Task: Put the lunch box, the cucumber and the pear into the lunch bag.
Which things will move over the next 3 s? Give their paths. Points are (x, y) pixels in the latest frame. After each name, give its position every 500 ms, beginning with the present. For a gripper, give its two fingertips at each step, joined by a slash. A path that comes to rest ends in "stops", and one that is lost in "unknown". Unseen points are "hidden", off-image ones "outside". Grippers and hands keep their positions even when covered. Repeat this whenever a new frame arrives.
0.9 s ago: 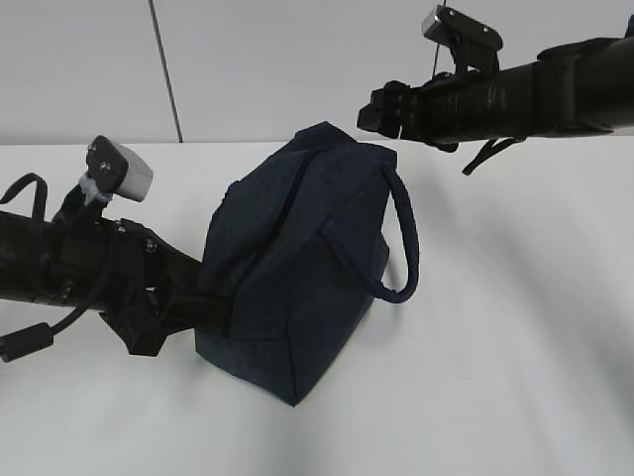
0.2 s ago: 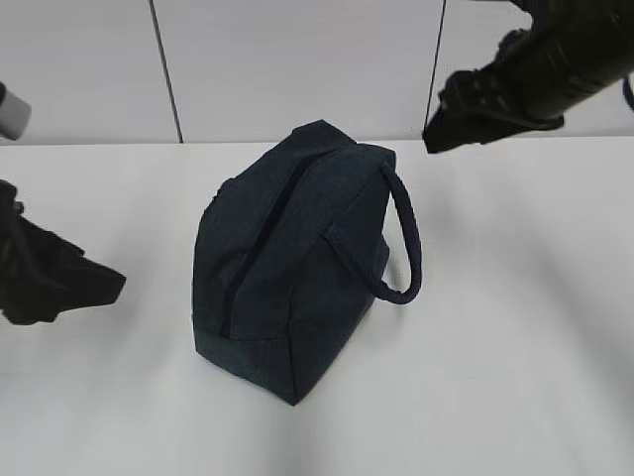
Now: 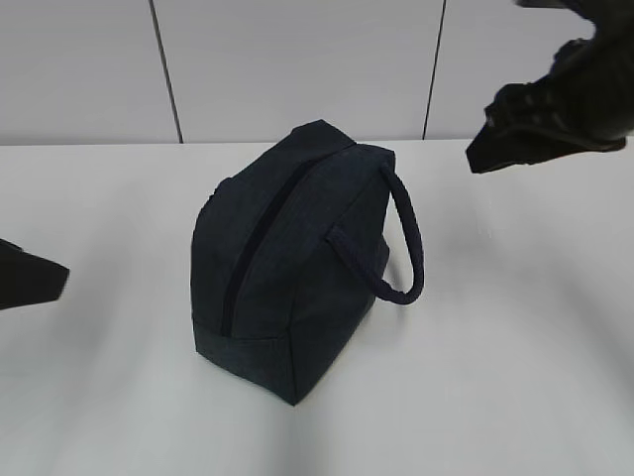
robot's left gripper: (20, 268)/(53, 281) outside outside stops
robot's right gripper: (479, 163)/(525, 155) outside outside stops

